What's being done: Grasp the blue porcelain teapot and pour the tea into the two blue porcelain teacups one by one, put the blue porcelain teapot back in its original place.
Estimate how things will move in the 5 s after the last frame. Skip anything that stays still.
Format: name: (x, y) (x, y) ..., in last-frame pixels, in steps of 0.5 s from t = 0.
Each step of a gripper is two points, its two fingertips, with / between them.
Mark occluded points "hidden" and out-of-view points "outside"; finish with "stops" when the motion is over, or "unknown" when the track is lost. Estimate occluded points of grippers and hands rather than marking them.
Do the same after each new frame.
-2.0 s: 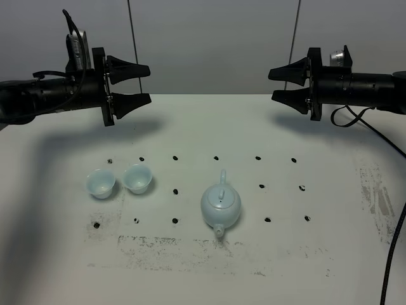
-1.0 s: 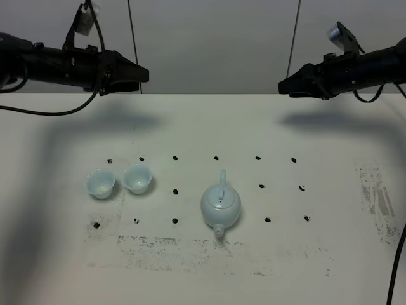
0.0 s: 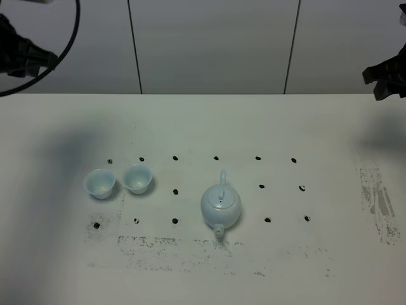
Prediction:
right gripper: (377, 98)/(401, 96) (367, 82)/(382, 86) (357, 76)/(369, 81) (357, 76)/(369, 81) (357, 76)/(369, 81) (357, 76)/(369, 81) (353, 74)/(367, 79) (297, 96)/(311, 102) (223, 144)/(238, 148) (204, 161)/(219, 167) (202, 168)/(217, 174)

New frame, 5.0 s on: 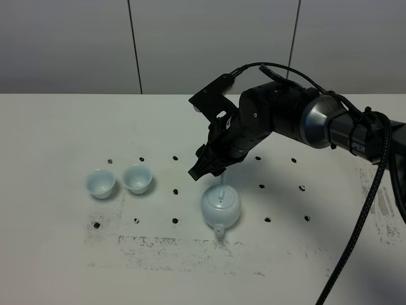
pale blue porcelain teapot: (221, 205) (222, 204) (225, 203) (228, 203) (228, 203) (230, 204) (233, 207) (235, 210) stops
right gripper: (202, 168)/(216, 174) (216, 176)/(230, 180) (233, 173)/(247, 177) (243, 174)/(257, 179) (249, 175)/(263, 180) (252, 183)/(266, 189) (256, 204)/(270, 209) (257, 222)/(270, 226) (252, 225)/(264, 231) (244, 226)/(257, 229) (237, 231)/(249, 235)

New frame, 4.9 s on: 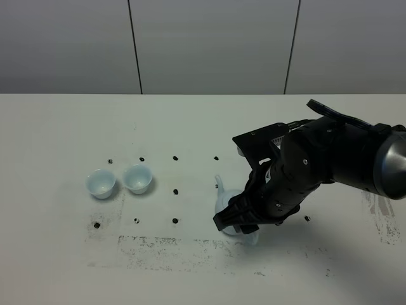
pale blue porcelain teapot: (235, 212) (235, 212) (236, 211) (237, 204) (232, 197) (227, 190) (210, 155) (174, 117) (142, 106) (124, 114) (122, 129)
right gripper: (236, 229)/(249, 232) (239, 238)/(250, 242) (244, 240)/(252, 243) (250, 230)/(254, 231) (246, 220)/(250, 221) (242, 211)/(246, 212) (227, 170)/(231, 171) (194, 125)/(197, 124) (167, 109)/(168, 106) (149, 113)/(148, 110) (145, 121)/(144, 118)

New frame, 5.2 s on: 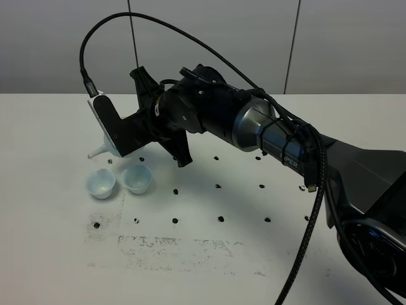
pale blue porcelain teapot: (122, 136) (128, 138) (130, 138) (132, 138) (133, 138) (130, 140) (127, 142) (118, 136) (101, 189) (106, 198) (94, 201)
right gripper: (145, 125)/(143, 122) (148, 124)/(147, 121) (149, 122)/(147, 119) (150, 120)/(147, 117) (150, 119)/(148, 116) (149, 124)/(147, 121) (148, 129)/(146, 126) (144, 131)/(143, 128) (129, 190)/(130, 187) (128, 211)/(130, 208) (117, 216)/(119, 213)

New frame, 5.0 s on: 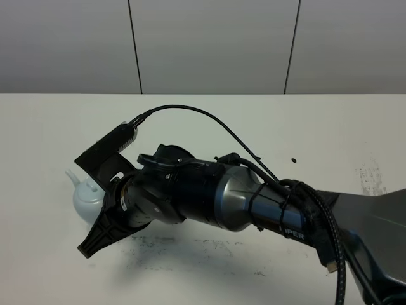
pale blue porcelain teapot: (95, 201) (92, 206) (96, 218) (132, 174) (163, 137) (171, 139) (172, 145) (169, 151) (167, 145) (166, 139) (166, 137)
right gripper: (117, 215)/(119, 213) (114, 222)/(117, 219) (118, 233)/(121, 231) (154, 185)/(156, 182) (186, 143)/(188, 140) (195, 136)/(195, 133) (195, 135)/(193, 132) (190, 136)/(188, 133) (185, 127)/(183, 125) (183, 120)/(180, 118) (183, 118)/(180, 116)

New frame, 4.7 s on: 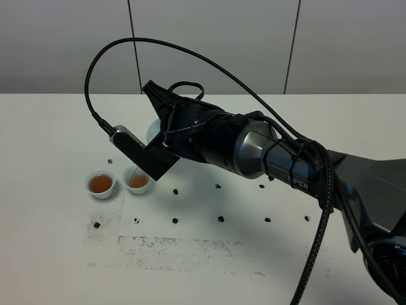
pale blue porcelain teapot: (166, 138) (167, 137) (167, 136) (167, 136) (166, 142) (159, 145) (143, 158) (139, 184) (136, 204) (138, 209) (153, 187)
right gripper: (182, 119)/(180, 117) (183, 117)/(180, 116) (183, 117)/(181, 115) (183, 117)/(181, 115) (185, 126)/(183, 124) (183, 137)/(182, 134) (168, 159)/(169, 156) (162, 193)/(165, 191) (157, 219)/(160, 217) (158, 226)/(162, 224) (173, 203)/(176, 201)

